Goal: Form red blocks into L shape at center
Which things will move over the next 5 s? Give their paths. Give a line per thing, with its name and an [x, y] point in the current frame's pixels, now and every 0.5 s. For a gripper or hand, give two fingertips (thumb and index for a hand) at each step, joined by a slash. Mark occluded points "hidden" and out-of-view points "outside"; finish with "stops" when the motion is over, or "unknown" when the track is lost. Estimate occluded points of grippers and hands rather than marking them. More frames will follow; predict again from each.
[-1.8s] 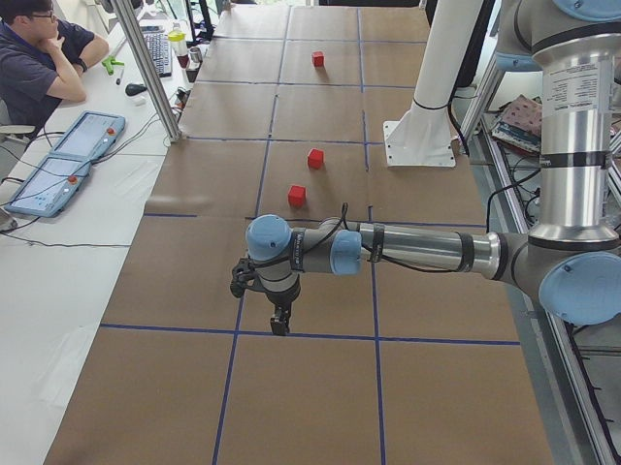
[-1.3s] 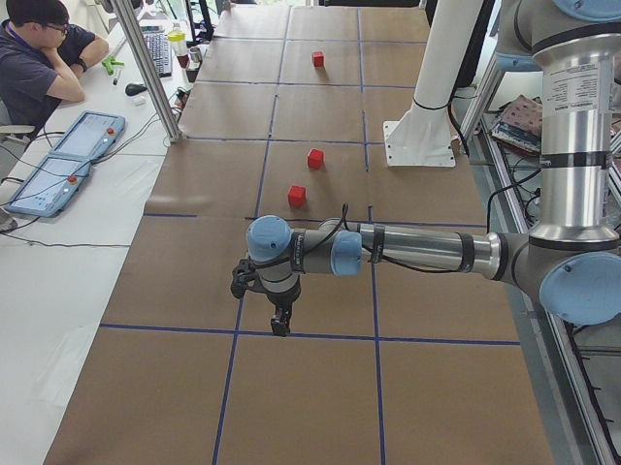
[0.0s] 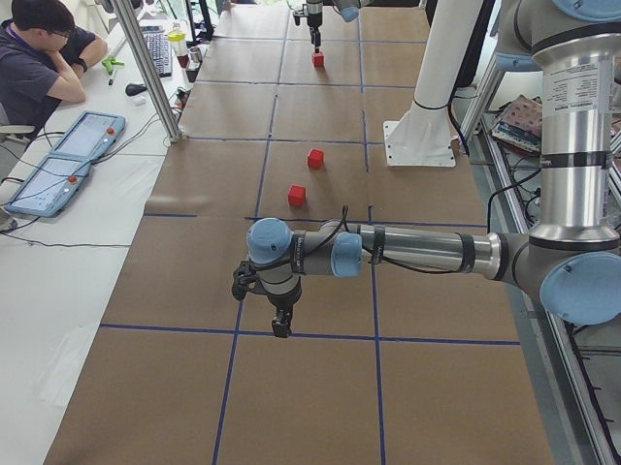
red cube: [318, 59] [318, 59] [318, 59] [316, 64] [309, 79] [301, 94] [302, 111] [306, 129] [309, 134] stops
hand on the left: [47, 51]/[57, 45] [47, 51]/[57, 45] [40, 48]/[51, 41] [35, 46]/[48, 38] stops
hand on the right: [74, 68]/[78, 76] [74, 68]/[78, 76] [66, 53]/[70, 63] [59, 40]/[62, 51] [55, 34]/[55, 41] [51, 27]/[48, 31] stops
robot's right gripper: [318, 55]/[315, 46] [321, 62]/[317, 53] [322, 65]/[319, 57] [320, 66]/[317, 61] [309, 70]/[307, 64] [302, 96]/[302, 89] [303, 124]/[304, 116] [308, 138]/[310, 130] [313, 143]/[314, 134] stops

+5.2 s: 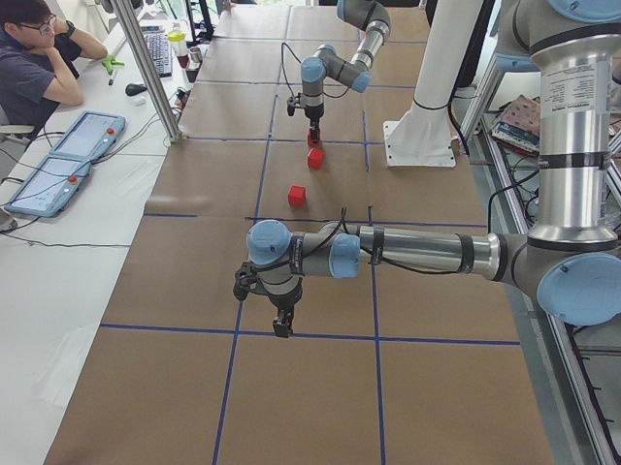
robot's left gripper: [289, 331]/[297, 299] [287, 328]/[295, 296] [283, 318]/[293, 287] [260, 295]/[274, 266] [253, 272]/[268, 246] [258, 226]/[270, 203] [280, 184]/[291, 164] [299, 165]/[305, 147] [306, 161]/[311, 145] [308, 163]/[313, 148] [309, 165]/[315, 150]
robot's right gripper: [315, 144]/[316, 134] [304, 134]/[306, 120] [283, 106]/[285, 94] [282, 72]/[281, 61] [303, 39]/[298, 30] [328, 15]/[322, 6] [336, 7]/outside stops

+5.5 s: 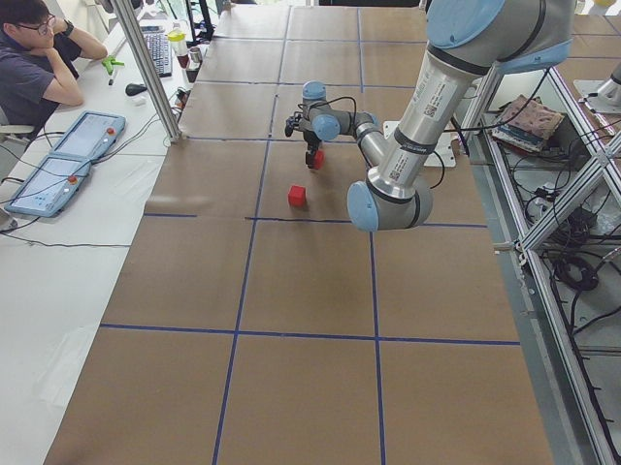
red cube: [315, 159] [309, 155] [303, 150] [295, 144] [296, 141] [296, 138] [297, 136] [299, 136] stops
robot's left gripper: [310, 168]/[315, 154] [311, 165]/[314, 156] [297, 157]/[299, 148] [287, 145]/[289, 136] [290, 141]/[292, 133] [294, 143]/[296, 135] [295, 143]/[297, 135] [298, 143]/[299, 135] stops

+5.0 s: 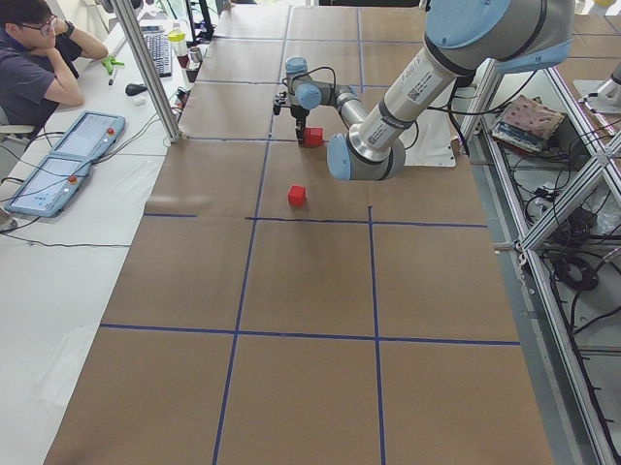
hand on the left: [32, 50]/[47, 35] [32, 50]/[47, 35] [32, 50]/[47, 35] [32, 50]/[47, 35] [32, 50]/[47, 35] [32, 50]/[47, 35] [32, 50]/[47, 35] [32, 51]/[46, 35] [30, 51]/[42, 36] [27, 49]/[33, 39] [24, 46]/[25, 41]
robot's left gripper: [302, 144]/[303, 136] [302, 144]/[303, 136] [302, 145]/[304, 136] [301, 143]/[303, 129] [289, 132]/[291, 117] [288, 158]/[291, 141] [292, 182]/[297, 164] [293, 190]/[298, 172] [291, 194]/[297, 177] [288, 196]/[294, 179] [288, 200]/[294, 183]

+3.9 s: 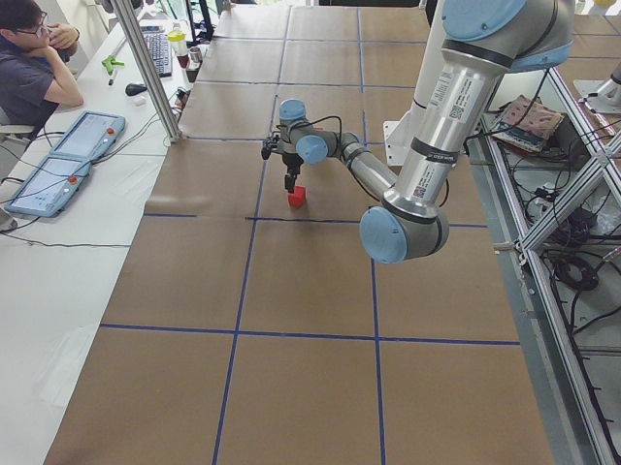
red cube: [297, 196] [297, 196] [297, 196] [297, 196] [295, 189] [293, 179] [292, 168] [296, 158] [299, 147] stops
hand on the left: [31, 52]/[45, 36] [28, 49]/[36, 38] [25, 47]/[27, 40] [24, 46]/[23, 41] outside outside outside outside outside outside outside
robot's left gripper: [291, 193]/[297, 175] [290, 196]/[295, 178] [288, 198]/[294, 181] [289, 202]/[294, 186] [290, 201]/[294, 191] [287, 193]/[290, 183] [289, 173]/[284, 163] [303, 162]/[290, 156] [308, 153]/[294, 152] stops

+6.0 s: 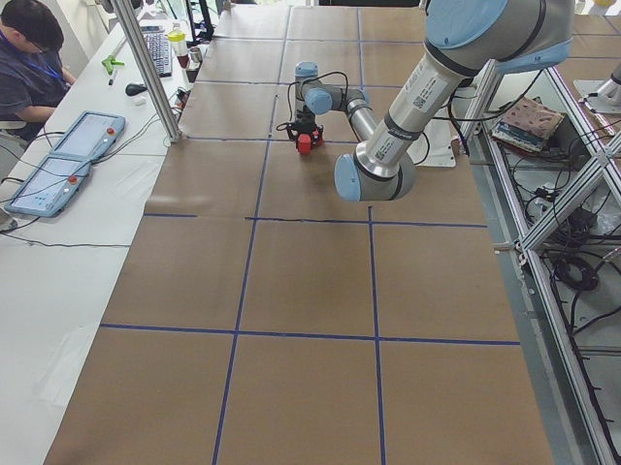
robot's left gripper: [311, 149]/[298, 149] [311, 150]/[298, 149] [311, 150]/[298, 149] [311, 150]/[298, 149] [312, 150]/[297, 148] [317, 145]/[295, 142] [326, 142]/[305, 136] [322, 158]/[307, 144] [301, 185]/[299, 167] [281, 234]/[288, 211] [278, 311]/[288, 279]

